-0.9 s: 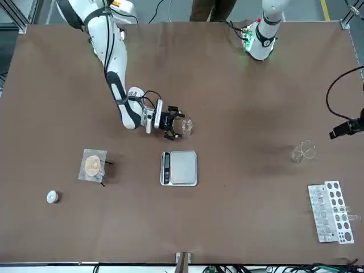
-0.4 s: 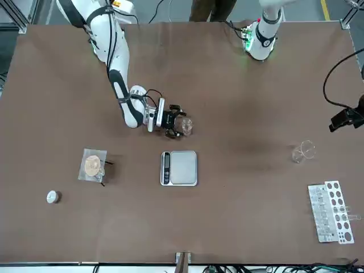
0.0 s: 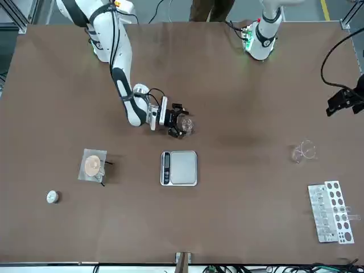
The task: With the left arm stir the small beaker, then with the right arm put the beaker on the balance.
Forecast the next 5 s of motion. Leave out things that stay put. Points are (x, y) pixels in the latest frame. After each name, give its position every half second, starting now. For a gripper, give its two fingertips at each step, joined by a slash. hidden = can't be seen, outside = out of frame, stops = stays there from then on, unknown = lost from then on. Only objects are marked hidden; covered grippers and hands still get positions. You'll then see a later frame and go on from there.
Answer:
small glass beaker: (187, 126) (187, 125) (187, 127) (185, 132) (180, 142) (177, 155) (178, 161) (179, 163) stops
left gripper: (187, 133)/(189, 113) (190, 133)/(192, 117) (191, 134)/(191, 120) (188, 140)/(190, 126) (184, 150)/(186, 136) (180, 163)/(183, 150) (180, 170)/(184, 156) (181, 172)/(185, 157) (178, 175)/(185, 156) (177, 176)/(185, 156) (174, 177)/(181, 156)
right gripper: (328, 116)/(355, 113) (325, 116)/(352, 115) (323, 117)/(349, 116) (321, 119)/(347, 118) (320, 120)/(345, 119) (321, 122)/(346, 121) stops

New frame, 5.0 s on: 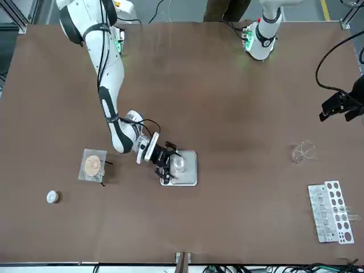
left gripper: (174, 177)/(181, 156) (164, 178)/(174, 158) (160, 174)/(171, 153) (150, 171)/(163, 150) (139, 173)/(153, 152) (129, 176)/(146, 157) (114, 174)/(133, 160) (93, 166)/(113, 156) (69, 150)/(93, 144) (40, 140)/(64, 136) (16, 113)/(42, 110)

